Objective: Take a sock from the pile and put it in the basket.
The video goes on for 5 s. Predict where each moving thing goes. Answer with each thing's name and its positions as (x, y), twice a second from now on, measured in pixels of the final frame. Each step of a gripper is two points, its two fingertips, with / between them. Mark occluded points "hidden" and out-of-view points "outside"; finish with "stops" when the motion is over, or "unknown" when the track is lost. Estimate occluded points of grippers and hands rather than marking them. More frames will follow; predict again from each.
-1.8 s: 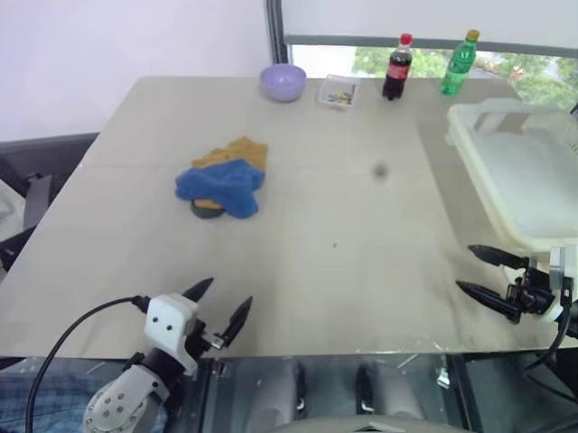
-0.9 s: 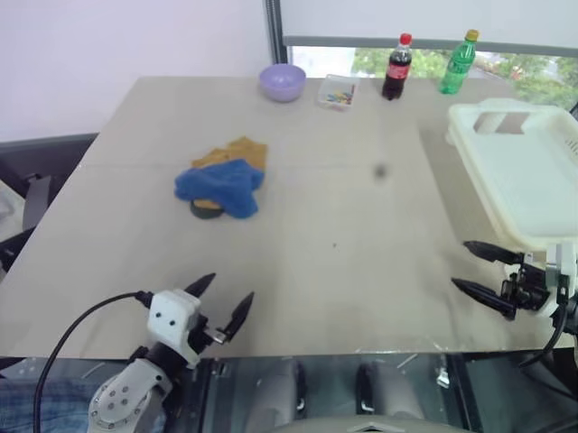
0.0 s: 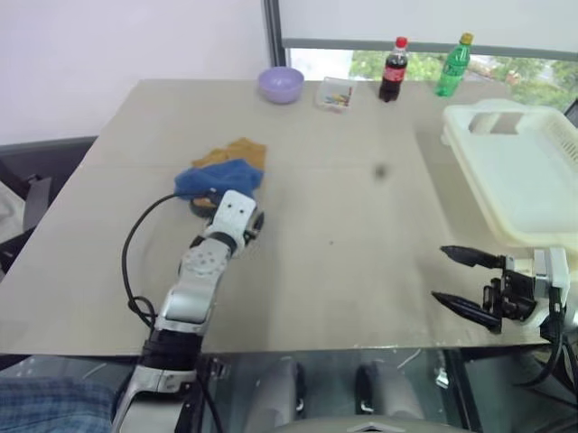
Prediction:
blue sock: (225, 191) (225, 191) (284, 212) (343, 233) (363, 242) (360, 253) (360, 259) stops
left gripper: (226, 202)/(264, 212) (237, 206)/(242, 207) (293, 218)/(298, 221) (350, 231)/(353, 235) (359, 207)/(361, 211) (334, 236)/(336, 241) (323, 257)/(327, 262) (321, 249)/(329, 262) (290, 223)/(304, 237) (249, 191)/(273, 204) (238, 174)/(254, 180)
right gripper: (440, 248)/(431, 292) (441, 249)/(431, 293) (435, 256)/(424, 297) (429, 263)/(416, 300) (408, 263)/(393, 296) (402, 259)/(386, 291) (404, 255)/(388, 288) (407, 242)/(393, 272) (418, 248)/(405, 281) (425, 238)/(413, 275) (427, 230)/(415, 269)

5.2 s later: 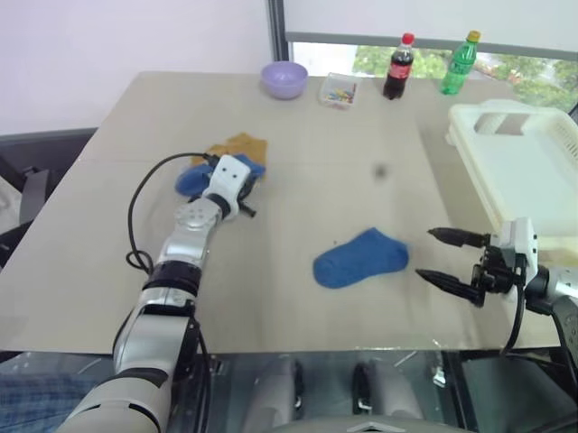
blue sock: (220, 175) (235, 172) (256, 170) (259, 170) (260, 168) (322, 184) (356, 199) (360, 203) (359, 204) (359, 205) (358, 225)
mustard yellow sock: (249, 158) (256, 158) (268, 161) stops
left gripper: (244, 171)/(250, 174) (261, 166)/(267, 169) (283, 165)/(290, 169) (279, 165)/(296, 174) (288, 161)/(295, 166) (352, 180)/(357, 183) (370, 194)/(393, 206) (356, 196)/(379, 210) (339, 197)/(350, 205) (326, 198)/(326, 202) (323, 225)/(325, 228)
right gripper: (427, 231)/(415, 270) (429, 221)/(415, 261) (429, 216)/(414, 257) (430, 218)/(414, 259) (431, 218)/(414, 260) (431, 219)/(415, 260) (445, 213)/(421, 244) (434, 211)/(414, 231) (410, 214)/(400, 225) (390, 216)/(389, 219) (389, 225)/(388, 228)

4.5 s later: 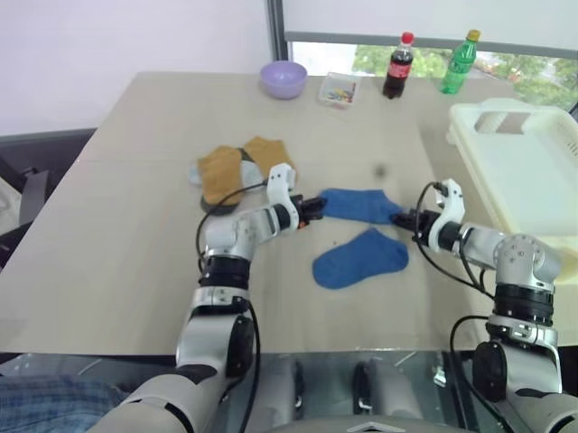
blue sock: (359, 205) (358, 225) (357, 245) (357, 252) stops
left gripper: (326, 198)/(326, 202) (323, 225)/(325, 228) (320, 252)/(324, 255) (321, 260)/(325, 263) (324, 259)/(328, 262) (323, 260)/(327, 263) (325, 260)/(329, 263) (328, 254)/(331, 257) (328, 252)/(331, 255) (327, 252)/(330, 255) (323, 238)/(332, 246)
right gripper: (390, 216)/(389, 219) (389, 225)/(388, 228) (388, 234)/(387, 237) (391, 232)/(390, 236) (392, 229)/(391, 233) (396, 245)/(395, 248) (396, 253)/(392, 262) (385, 239)/(374, 264) (377, 233)/(365, 264) (367, 234)/(362, 260) (363, 236)/(361, 260)

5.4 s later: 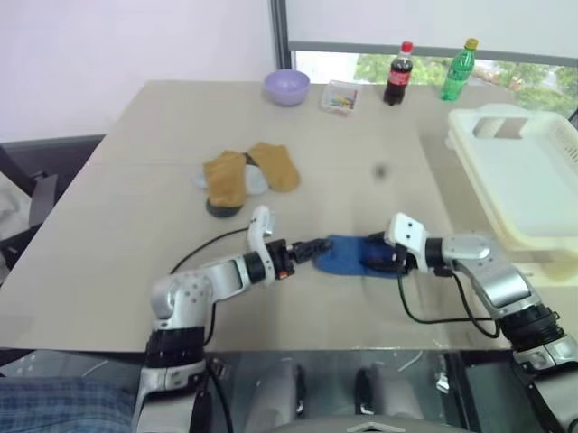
blue sock: (359, 256) (363, 257) (370, 255) (365, 255) (374, 256) (385, 257) (405, 259) (413, 262) stops
blue sock: (359, 254) (363, 255) (369, 253) (364, 254) (374, 254) (384, 255) (404, 257) (413, 260) stops
left gripper: (329, 240)/(331, 244) (363, 256)/(364, 260) (357, 240)/(358, 244) (355, 246)/(356, 250) (365, 237)/(367, 241) (374, 230)/(376, 234) (402, 231)/(404, 234) (421, 243)/(422, 247) stops
right gripper: (364, 238)/(362, 262) (362, 238)/(363, 262) (361, 238)/(365, 265) (366, 238)/(366, 264) (370, 239)/(371, 265) (380, 243)/(380, 268) (427, 240)/(418, 264) (450, 248)/(432, 267) (450, 261)/(429, 273) (443, 267)/(423, 276) (443, 264)/(420, 269)

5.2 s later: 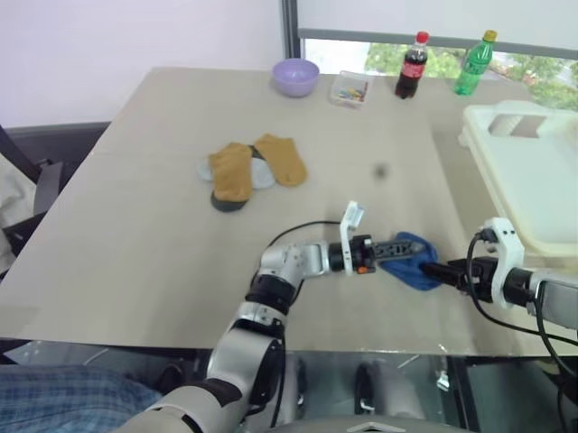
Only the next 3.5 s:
blue sock: (412, 261) (408, 261) (403, 255) (415, 227) (463, 176) (536, 144) (528, 180) (525, 179)
blue sock: (412, 260) (408, 260) (403, 254) (415, 226) (463, 175) (536, 143) (528, 179) (525, 178)
left gripper: (424, 245)/(424, 249) (422, 246)/(423, 251) (393, 238)/(401, 255) (356, 221)/(376, 254) (375, 212)/(398, 246) (407, 200)/(428, 240) (403, 200)/(423, 238) (327, 226)/(353, 255)
right gripper: (443, 263)/(419, 266) (423, 269)/(414, 272) (411, 268)/(409, 271) (424, 241)/(423, 244) (472, 190)/(470, 193) (545, 152)/(546, 160) (550, 177)/(564, 201) (488, 218)/(483, 244)

